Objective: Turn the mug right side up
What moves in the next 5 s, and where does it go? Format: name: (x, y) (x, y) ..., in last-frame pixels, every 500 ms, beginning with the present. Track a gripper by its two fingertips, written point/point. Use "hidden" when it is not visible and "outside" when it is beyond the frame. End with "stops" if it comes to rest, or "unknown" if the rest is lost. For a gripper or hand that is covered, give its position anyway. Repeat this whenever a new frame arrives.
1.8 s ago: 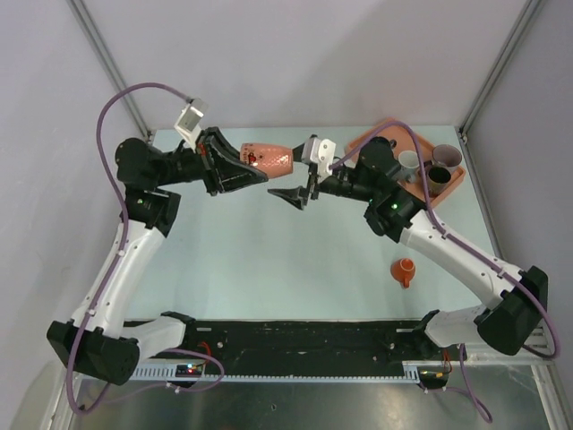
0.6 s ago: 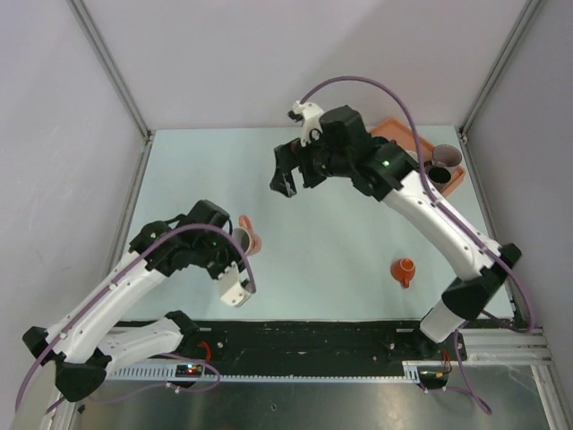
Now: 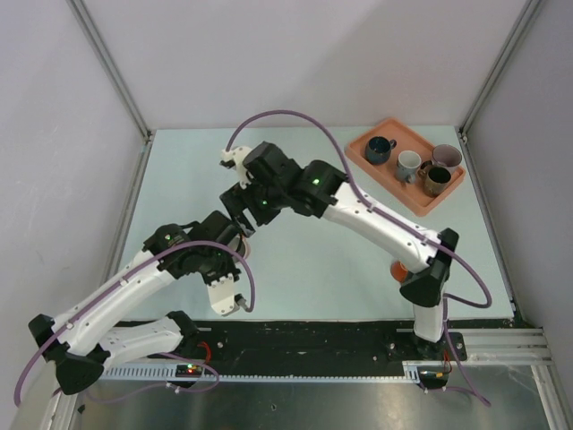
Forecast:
pink patterned mug: (238, 245) hidden hidden (303, 191) (377, 141) (419, 127) (415, 134) (416, 140) stops
robot's left gripper: (227, 252)/(224, 253) (230, 247)/(227, 249) (238, 240)/(233, 244) (250, 203)/(241, 238) (230, 199)/(238, 233) (219, 200)/(232, 231) (216, 199)/(230, 230) (215, 198)/(228, 230) stops
robot's right gripper: (236, 230)/(258, 211) (241, 236)/(257, 224) (251, 233)/(254, 231) (310, 196)/(314, 195) (389, 123)/(393, 124) (424, 133)/(427, 135) (421, 138)/(424, 139) (421, 148)/(425, 149) (421, 150)/(426, 152) (414, 144)/(432, 149) (418, 127)/(439, 132)

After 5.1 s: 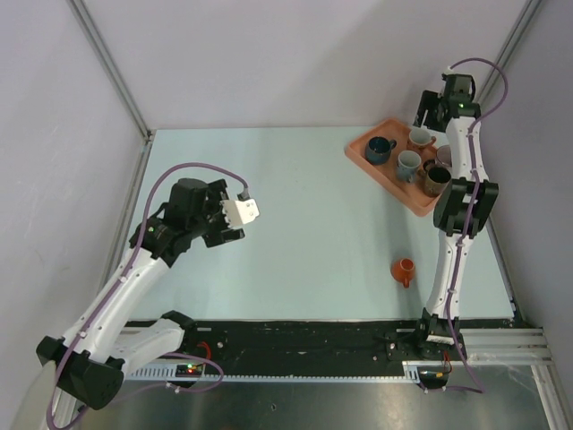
pink patterned mug: (419, 141) hidden (419, 142) (419, 142) (420, 142) (420, 142) (417, 143) (403, 161) (394, 171) stops
salmon tray: (406, 167) (406, 167) (406, 167) (406, 167) (406, 167) (406, 167) (404, 170) (391, 188) (383, 198) stops
dark blue mug: (379, 150) (379, 150) (379, 150) (379, 150) hidden hidden hidden (357, 184) (355, 187) stops
light grey mug: (408, 166) hidden (408, 166) (408, 166) hidden hidden hidden (395, 193) (393, 197) stops
mauve mug: (449, 159) (449, 159) (449, 159) (449, 159) (449, 159) (449, 159) (448, 161) (437, 175) (430, 185) stops
brown mug with dark interior: (437, 180) hidden (437, 180) (437, 180) (437, 180) hidden hidden (425, 206) (423, 210) stops
robot's left gripper: (213, 194)/(225, 226) (219, 205)/(239, 232) (223, 212)/(249, 231) (218, 210)/(246, 229) (206, 208)/(235, 224) (197, 206)/(227, 219) (195, 200)/(225, 215) (195, 199)/(224, 214) (198, 201)/(227, 218) (202, 205)/(230, 223) (203, 204)/(231, 222)
robot's right gripper: (416, 124)/(438, 129) (386, 168)/(420, 168) (381, 275)/(416, 279) (369, 266)/(400, 270) (371, 201)/(392, 191) (378, 189)/(392, 177) (386, 186)/(389, 184) (378, 211)/(380, 208) (357, 237)/(367, 219) (378, 248)/(412, 248) (394, 270)/(424, 284)

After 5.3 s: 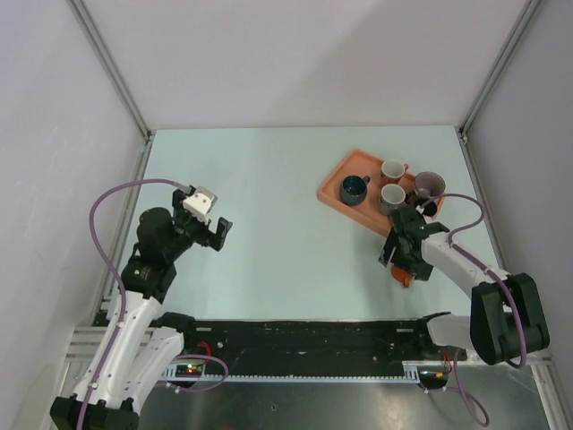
small orange mug: (403, 271) (359, 246) (309, 216) (270, 202) (249, 204) (245, 205) (241, 206) (223, 209) (222, 209) (251, 184) (346, 133)
robot's left gripper: (203, 204)/(230, 222) (205, 205)/(233, 223) (230, 203)/(247, 229) (245, 179)/(254, 204) (241, 177)/(249, 194) (247, 189)/(247, 189) (232, 200)/(232, 201) (216, 210)/(216, 209) (216, 211)/(217, 211) (203, 193)/(233, 193) (173, 172)/(208, 175)
robot's right gripper: (388, 265)/(415, 276) (378, 269)/(398, 273) (309, 226)/(323, 226) (256, 201)/(262, 198) (247, 209)/(253, 205) (246, 209)/(251, 205) (261, 199)/(284, 185) (224, 207)/(246, 183) (226, 201)/(236, 188) (256, 180)/(256, 179) (357, 134)/(357, 134)

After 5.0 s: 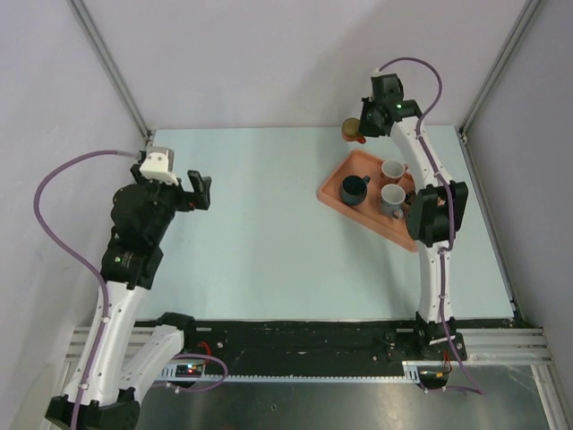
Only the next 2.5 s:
small orange mug: (353, 130) (359, 157) stops
robot's left gripper: (173, 173)/(208, 177) (173, 182)/(208, 184) (171, 182)/(206, 184) (177, 192)/(210, 193) (163, 229)/(194, 222) (161, 238)/(191, 228)
robot's right gripper: (359, 134)/(359, 134) (367, 160)/(367, 160) (364, 160)/(374, 162) (354, 127)/(382, 126) (394, 180)/(428, 179) (401, 240)/(432, 245)

